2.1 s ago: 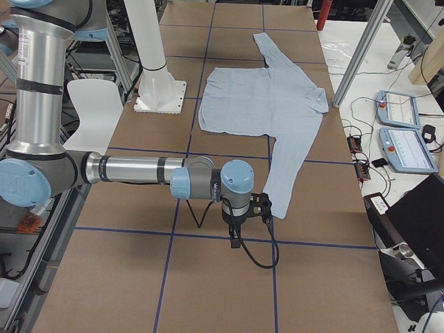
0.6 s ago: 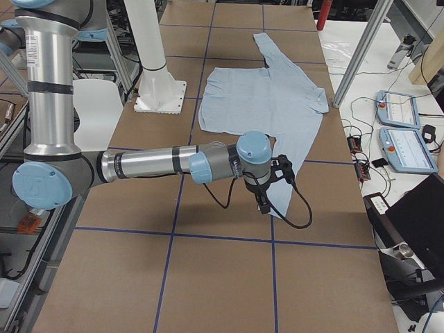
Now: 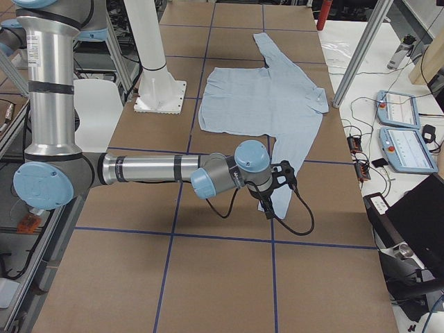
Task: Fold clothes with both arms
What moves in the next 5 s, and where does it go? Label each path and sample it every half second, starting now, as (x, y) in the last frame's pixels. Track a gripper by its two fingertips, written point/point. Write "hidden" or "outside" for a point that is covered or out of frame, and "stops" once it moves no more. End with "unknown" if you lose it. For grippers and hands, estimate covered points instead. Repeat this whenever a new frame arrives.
light blue long-sleeved shirt: (268, 111) (268, 111) (268, 111) (268, 111) (268, 111) (268, 111) (268, 110) (267, 109) (267, 106) (265, 103) (264, 101)
robot's right gripper: (262, 191)/(270, 213) (266, 197)/(269, 218) (270, 198)/(270, 214) (276, 201)/(275, 214) (276, 204)/(276, 216) (274, 208)/(274, 218) (274, 210)/(274, 211) (281, 190)/(281, 190) (292, 140)/(292, 140) (285, 96)/(285, 96) (276, 77)/(276, 77)

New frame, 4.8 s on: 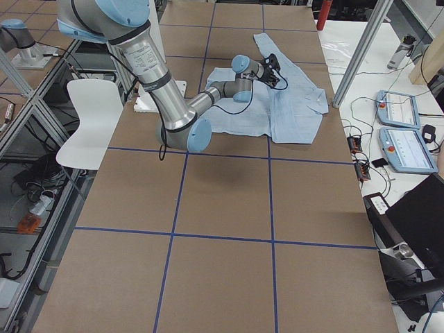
robot's left gripper: outside outside outside outside outside outside/(258, 2) (260, 12)/(259, 16) (259, 20)/(259, 23) (257, 29)/(257, 32) (255, 33)/(255, 37) (255, 33)/(254, 37)
robot's right gripper: (279, 82)/(279, 82) (272, 73)/(272, 73) (269, 74)/(269, 75) (268, 66)/(271, 76) (280, 87)/(282, 98) (283, 106)/(289, 119) (284, 136)/(293, 153) (281, 146)/(290, 165) (279, 148)/(289, 167) stops

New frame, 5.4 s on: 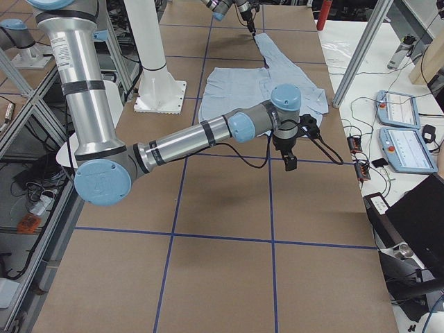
robot's left gripper: (255, 33)/(254, 37) (255, 34)/(254, 37) (254, 35)/(254, 38) (254, 36)/(254, 37) (256, 36)/(256, 36) (265, 34)/(265, 34) (275, 53)/(275, 53) (275, 74)/(275, 74) (266, 93)/(266, 93) (258, 104)/(258, 105) (255, 96)/(251, 101)
robot's right gripper: (279, 150)/(288, 169) (279, 151)/(288, 170) (278, 152)/(287, 171) (278, 153)/(287, 172) (277, 154)/(286, 173) (276, 154)/(285, 174) (275, 155)/(284, 175) (275, 157)/(284, 176) (275, 158)/(284, 177) (275, 158)/(284, 177) (276, 152)/(283, 171)

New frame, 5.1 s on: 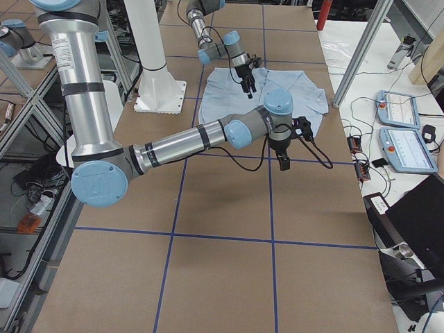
robot's left gripper: (255, 93)/(251, 99) (264, 73)/(258, 79) (272, 56)/(263, 62) (273, 52)/(265, 58) (274, 52)/(265, 58) (274, 52)/(266, 58) (274, 52)/(265, 58) (273, 52)/(265, 58) (273, 53)/(265, 59) (270, 50)/(263, 56) (252, 45)/(247, 49)
robot's right gripper: (276, 149)/(283, 168) (276, 128)/(281, 144) (280, 110)/(284, 123) (279, 97)/(282, 106) (276, 97)/(279, 105) (271, 102)/(274, 109) (269, 107)/(272, 112) (273, 113)/(279, 116) (290, 118)/(298, 121) (275, 111)/(282, 120) (249, 106)/(251, 119)

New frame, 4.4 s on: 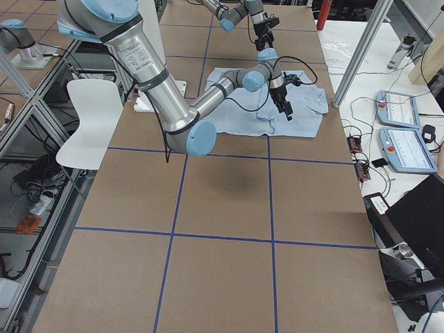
robot's left gripper: (272, 51)/(264, 57) (258, 45)/(252, 50) (234, 52)/(231, 56) (219, 62)/(218, 67) (217, 68)/(216, 71) stops
robot's right gripper: (281, 113)/(289, 120) (255, 107)/(258, 120) (234, 105)/(233, 119) (226, 108)/(224, 122) (226, 108)/(224, 123) (226, 109)/(224, 123) (226, 109)/(224, 123) (226, 109)/(224, 123) (225, 110)/(223, 124) (222, 115)/(220, 130) (215, 121)/(213, 134)

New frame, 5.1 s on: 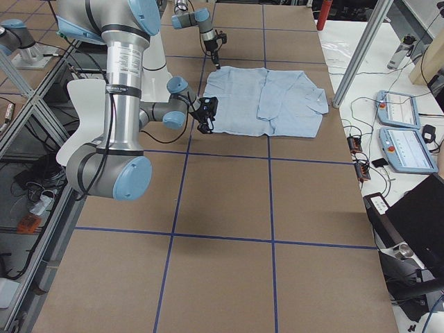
light blue long-sleeved shirt: (262, 103) (263, 103) (263, 103) (262, 102) (260, 100) (257, 97) (254, 95) (253, 98) (251, 100) (250, 103) (250, 104)
robot's left gripper: (219, 70)/(219, 70) (221, 68)/(221, 68) (221, 67)/(221, 67) (221, 66)/(221, 66) (221, 65)/(221, 65) (221, 65)/(221, 65) (210, 49)/(210, 49) (199, 28)/(199, 28) (226, 34)/(226, 34) (251, 40)/(251, 40) (267, 61)/(267, 61)
robot's right gripper: (214, 121)/(212, 133) (210, 123)/(208, 132) (207, 126)/(206, 134) (206, 127)/(205, 132) (206, 130)/(205, 132) (208, 127)/(208, 127) (195, 100)/(195, 100) (188, 82)/(188, 82) (208, 81)/(208, 81) (236, 84)/(236, 84) (258, 106)/(258, 106)

